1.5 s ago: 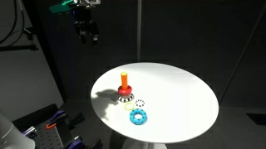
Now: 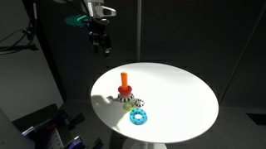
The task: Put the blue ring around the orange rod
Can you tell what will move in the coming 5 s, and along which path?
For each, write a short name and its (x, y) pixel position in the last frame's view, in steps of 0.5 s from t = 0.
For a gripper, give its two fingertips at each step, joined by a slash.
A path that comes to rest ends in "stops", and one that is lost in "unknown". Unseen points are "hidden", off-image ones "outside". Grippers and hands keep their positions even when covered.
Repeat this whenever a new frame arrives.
gripper: (106, 58)/(97, 54) (112, 74)/(103, 68) (122, 83)/(112, 76) (123, 86)/(113, 79) (122, 91)/(113, 83) (126, 99)/(116, 91) (130, 106)/(120, 99) (133, 114)/(123, 105) (135, 116)/(126, 108) (136, 116)/(126, 108) (134, 114)/(129, 111)

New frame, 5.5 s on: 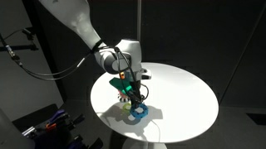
blue ring: (139, 111) (140, 95) (140, 79) (136, 69) (132, 65) (129, 65) (127, 66) (126, 69) (125, 71) stops
gripper: (137, 108)/(133, 106) (137, 94)/(133, 91) (137, 78)/(133, 76) (133, 67)/(130, 66) (130, 63)/(126, 62) (127, 64)/(124, 63) (124, 65)/(121, 64) (124, 69)/(120, 68) (123, 71)/(119, 70) stops

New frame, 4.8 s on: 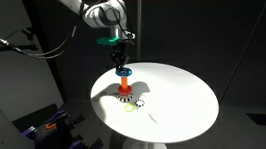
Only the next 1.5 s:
blue ring: (124, 72) (123, 74) (123, 74) (126, 87)

